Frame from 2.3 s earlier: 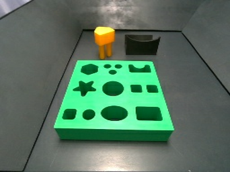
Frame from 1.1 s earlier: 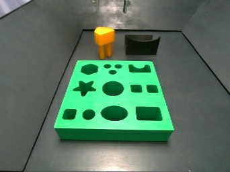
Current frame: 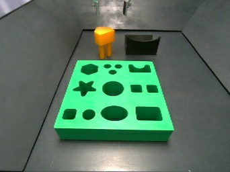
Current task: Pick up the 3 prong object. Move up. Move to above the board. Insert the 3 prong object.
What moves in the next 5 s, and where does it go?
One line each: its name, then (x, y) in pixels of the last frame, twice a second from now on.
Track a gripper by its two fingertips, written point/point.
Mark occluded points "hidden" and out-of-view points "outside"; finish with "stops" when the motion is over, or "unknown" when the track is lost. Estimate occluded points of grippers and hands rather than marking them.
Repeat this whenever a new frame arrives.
gripper: (124, 15)/(101, 16) (125, 17)/(101, 18) (126, 20)/(104, 21) (129, 20)/(106, 21) (124, 24)/(102, 26) (120, 27)/(99, 30) (117, 31)/(97, 34) (116, 36)/(96, 39) (116, 39)/(96, 44) (111, 40)/(102, 42) (113, 38)/(104, 41)

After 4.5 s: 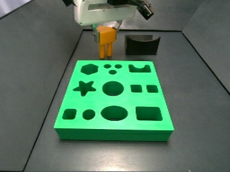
orange three-prong peg: (106, 40) (108, 39) (108, 33) (106, 23) (98, 8) hidden hidden hidden hidden (107, 1) (105, 1)
gripper: (111, 40)/(102, 42) (113, 38)/(104, 41) (113, 37)/(105, 39) (113, 23)/(103, 25) (104, 4)/(93, 6) outside outside outside outside outside outside

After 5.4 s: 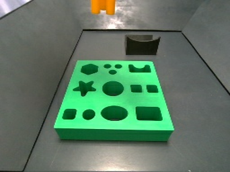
orange three-prong peg: (103, 2) (103, 4) (107, 8) (113, 14) (120, 19) (119, 23) (119, 30) (119, 38) (118, 43) (117, 44) (116, 46)
gripper: outside outside (116, 4)/(99, 2) (128, 12)/(112, 11) (129, 20)/(114, 17) (127, 26)/(115, 22) (126, 35)/(114, 30) (125, 43)/(117, 36) (123, 46)/(115, 39) (121, 48)/(114, 41) (120, 50)/(113, 43)

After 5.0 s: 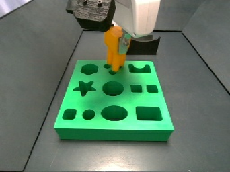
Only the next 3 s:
orange three-prong peg: (116, 46) (115, 48) (113, 49) (112, 50) (113, 53) (113, 60) (113, 65)
gripper: (120, 50)/(113, 43) (119, 52)/(112, 45) (115, 53)/(109, 46) (115, 53)/(108, 46) (117, 58)/(110, 51) (115, 66)/(109, 59) (117, 65)/(110, 59)

